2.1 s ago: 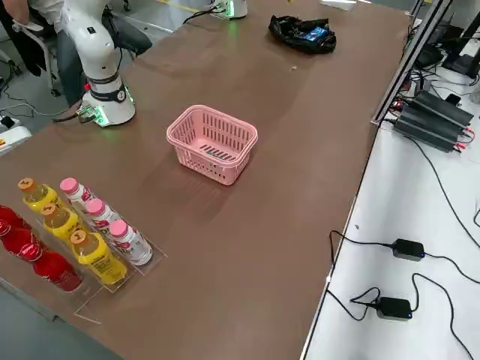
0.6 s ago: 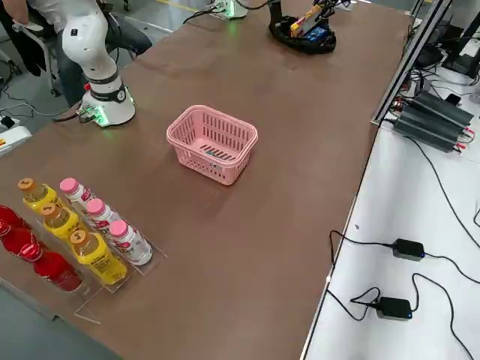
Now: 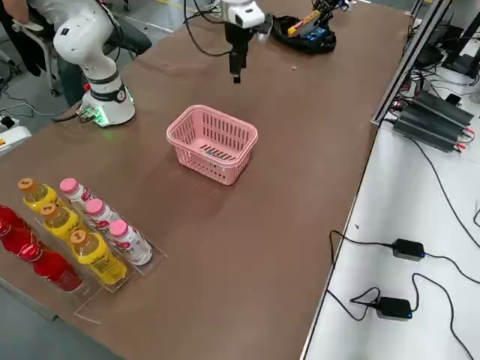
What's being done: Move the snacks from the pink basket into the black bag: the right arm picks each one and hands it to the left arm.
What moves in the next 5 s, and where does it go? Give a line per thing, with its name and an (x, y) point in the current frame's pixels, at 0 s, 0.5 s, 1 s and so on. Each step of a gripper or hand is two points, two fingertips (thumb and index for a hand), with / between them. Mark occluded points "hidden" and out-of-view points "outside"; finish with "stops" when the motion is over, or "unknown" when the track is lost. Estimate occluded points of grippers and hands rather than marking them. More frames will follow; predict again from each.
robot's left gripper: (315, 22)/(312, 18) (321, 19)/(315, 14) (336, 1)/outside outside outside outside outside stops
robot's right gripper: (237, 84)/(242, 70) (215, 119)/(224, 104) (206, 133)/(218, 118) (206, 137)/(220, 123) (209, 147)/(223, 133) (211, 151)/(224, 137) (210, 155)/(223, 141) (210, 161)/(224, 147) (210, 164)/(224, 150) (211, 166)/(224, 151) (212, 169)/(225, 155)

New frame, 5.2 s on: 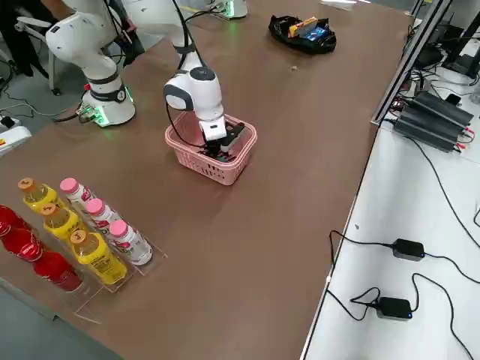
teal snack packet: (215, 156) (215, 155) (215, 155) (214, 154) (214, 153) (214, 151) (214, 148) (217, 136) (222, 121) (234, 99) (245, 76)
robot's right gripper: (213, 170)/(226, 156) (214, 172)/(226, 158) (215, 172)/(225, 159) (218, 171)/(224, 163) (217, 171)/(223, 164) (216, 164)/(221, 158) (214, 158)/(219, 152) (214, 147)/(219, 141) (220, 131)/(226, 124) (229, 108)/(236, 102) (245, 82)/(254, 79)

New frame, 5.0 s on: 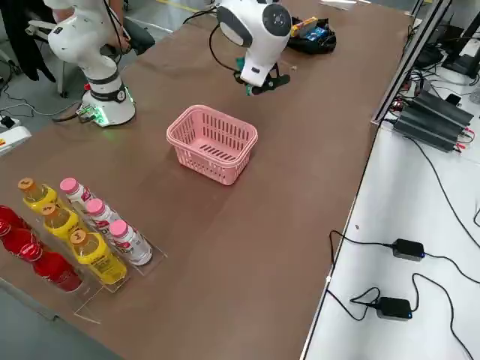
teal snack packet: (245, 76) hidden hidden (297, 32) (296, 24) (296, 17) (295, 10) (295, 7) (298, 6) (301, 6) (308, 7)
person's hand: outside outside (131, 51)/(133, 56) (131, 51)/(133, 56) (132, 50)/(135, 56) (133, 50)/(136, 56) (133, 49)/(136, 56) (133, 49)/(136, 56) (133, 49)/(136, 56) (133, 49)/(136, 56) (133, 29)/(138, 34)
robot's right gripper: (245, 82)/(254, 79) (260, 56)/(269, 55) (277, 37)/(286, 37) (288, 24)/(296, 25) (294, 11)/(302, 13) (294, 6)/(302, 9) (293, 2)/(300, 4) (292, 1)/(301, 3) outside/(307, 4) (280, 6)/(302, 10) (265, 28)/(286, 25)

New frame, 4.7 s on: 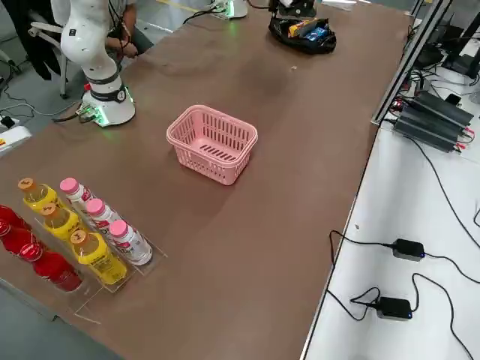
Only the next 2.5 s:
teal snack packet: (302, 6) (312, 7) (311, 17) (310, 27) (310, 31) (310, 31)
person's hand: (133, 49)/(137, 56) (132, 15)/(139, 20) outside outside outside outside
robot's left gripper: outside outside (313, 8)/(313, 7) (312, 11)/(311, 9) (323, 3)/outside outside
robot's right gripper: (273, 18)/(296, 18) (263, 33)/(284, 29) (262, 46)/(279, 38) (255, 58)/(269, 47) (239, 63)/(252, 48) (226, 46)/(241, 32)

